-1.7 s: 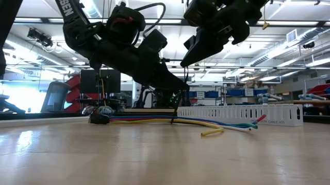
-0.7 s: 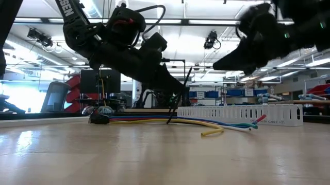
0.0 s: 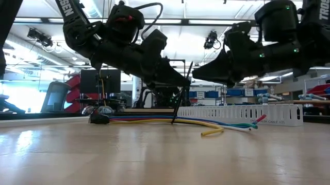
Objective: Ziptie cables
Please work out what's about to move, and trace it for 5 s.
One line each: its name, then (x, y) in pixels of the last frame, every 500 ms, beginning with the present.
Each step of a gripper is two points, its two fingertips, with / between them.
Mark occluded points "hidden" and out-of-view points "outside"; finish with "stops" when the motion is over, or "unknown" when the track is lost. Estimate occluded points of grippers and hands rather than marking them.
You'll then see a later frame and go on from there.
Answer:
robot's left gripper: (189, 84)/(189, 84) (190, 83)/(190, 83) (189, 83)/(190, 82) (188, 84)/(191, 79) (183, 91)/(185, 90) (184, 90)/(185, 90) (182, 96)/(182, 96) (187, 82)/(187, 82) (183, 95)/(183, 95) (185, 91)/(185, 91) (186, 92)/(186, 90)
robot's right gripper: (193, 73)/(193, 74) (184, 74)/(184, 76) (183, 76)/(183, 76) (183, 76)/(183, 76) (182, 72)/(182, 72) (183, 64)/(183, 64) (191, 62)/(191, 62) (204, 75)/(204, 75) (187, 80)/(186, 82) (184, 79)/(184, 80) (181, 79)/(181, 79)

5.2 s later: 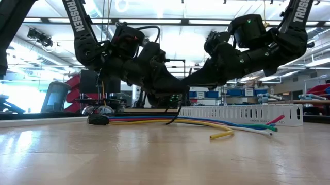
black zip tie: (179, 100) (179, 100) (180, 100) (180, 100) (179, 99) (179, 98) (178, 99) (172, 96) (171, 96) (169, 95) (167, 94)
robot's left gripper: (186, 91)/(187, 88) (187, 84)/(186, 78) (177, 103)/(178, 98) (181, 81)/(181, 78) (164, 73)/(165, 72) (173, 73)/(174, 72) (184, 71)/(184, 71) (176, 77)/(180, 76) (175, 83)/(181, 81) (175, 86)/(176, 86) (169, 92)/(169, 92)
robot's right gripper: (182, 82)/(182, 82) (182, 83)/(182, 83) (182, 83)/(182, 83) (182, 84)/(182, 84) (181, 82)/(181, 82) (180, 78)/(180, 78) (180, 82)/(180, 82) (172, 79)/(172, 79) (172, 77)/(172, 77) (170, 74)/(170, 74) (169, 72)/(169, 72)

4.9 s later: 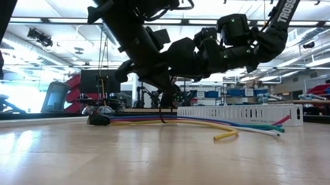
black zip tie: (167, 95) (169, 93) (170, 92) (171, 92) (171, 93) (171, 94) (172, 94) (171, 92) (169, 89) (166, 86) (165, 88)
robot's left gripper: (170, 91)/(170, 91) (166, 82)/(167, 82) (169, 86)/(175, 85) (169, 86)/(176, 85) (168, 85)/(175, 84) (170, 90)/(171, 90) (170, 90)/(171, 90) (169, 91)/(171, 91) (163, 103)/(165, 102) (158, 110)/(160, 110) (158, 108)/(167, 106)
robot's right gripper: (169, 72)/(169, 72) (169, 71)/(169, 71) (168, 69)/(168, 69) (168, 69)/(168, 69) (169, 70)/(169, 70) (168, 68)/(168, 68) (168, 68)/(168, 68) (168, 64)/(168, 64) (168, 56)/(168, 56) (170, 48)/(170, 48) (169, 59)/(169, 59)

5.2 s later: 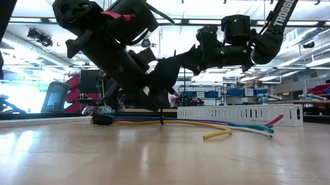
black zip tie: (165, 90) (167, 99) (178, 107) (179, 106) (171, 109) (160, 108) (157, 87) (155, 78) (156, 83) stops
robot's left gripper: (157, 109)/(169, 107) (145, 85)/(156, 85) (114, 73)/(124, 78) (102, 88)/(112, 91) (99, 74)/(109, 78) (92, 87)/(101, 90) (93, 85)/(100, 87) (100, 92)/(104, 93) (112, 87)/(114, 86) (112, 90)/(113, 89) (113, 88)/(115, 86)
robot's right gripper: (169, 60)/(169, 60) (178, 89)/(178, 89) (190, 108)/(190, 108) (186, 101)/(187, 103) (186, 79)/(188, 80) (197, 66)/(203, 65) (169, 75)/(171, 77) (150, 73)/(152, 76) (141, 90)/(143, 93) (143, 106)/(145, 108) (148, 107)/(151, 108)

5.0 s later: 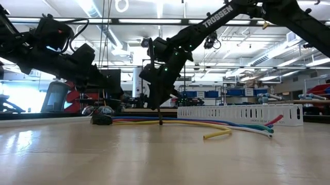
black zip tie: hidden hidden hidden hidden hidden hidden hidden hidden (157, 100) (168, 93) (150, 81)
robot's left gripper: (113, 88)/(115, 86) (115, 85)/(116, 83) (115, 85)/(116, 82) (114, 88)/(115, 85) (114, 88)/(115, 85) (112, 93)/(113, 90) (112, 93)/(113, 90) (112, 93)/(113, 90) (114, 84)/(115, 79) (113, 76)/(112, 71) (123, 70)/(123, 66)
robot's right gripper: (148, 107)/(151, 108) (147, 109)/(154, 112) (142, 115)/(148, 117) (141, 117)/(147, 119) (141, 118)/(144, 121) (151, 107)/(155, 107) (156, 120)/(161, 121) (161, 122)/(161, 122) (152, 98)/(152, 98) (173, 89)/(173, 89) (143, 75)/(143, 75)

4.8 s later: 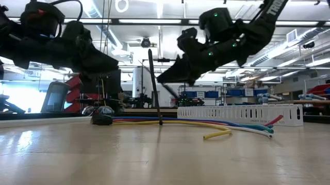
multicolored cable bundle: (189, 123) (189, 123) (189, 123) (189, 123) (189, 123) (189, 123) (189, 123) (190, 122) (195, 122) (208, 121) (224, 121)
black zip tie: (155, 87) (155, 88) (155, 88) (155, 88) (155, 88) (155, 89) (155, 90) (156, 95) (169, 104) (196, 114) (220, 115)
black zip tie: (161, 83) (133, 77) (133, 73) (134, 76) (132, 83) (122, 95) (113, 104) (112, 105) (115, 102) (120, 98) (123, 92)
robot's left gripper: (118, 68)/(118, 63) (129, 76)/(130, 72) (131, 68)/(132, 63) (135, 70)/(136, 65) (139, 71)/(139, 70) (138, 76)/(138, 76) (120, 83)/(120, 83) (120, 84)/(120, 84) (122, 85)/(122, 85) (127, 86)/(127, 86) (129, 82)/(129, 82)
robot's right gripper: (157, 78)/(157, 78) (133, 78)/(133, 78) (132, 71)/(132, 71) (133, 71)/(133, 71) (134, 76)/(134, 76) (136, 84)/(137, 85) (145, 99)/(144, 101) (139, 123)/(137, 122) (156, 131)/(156, 131) (183, 127)/(183, 127) (198, 122)/(198, 122)

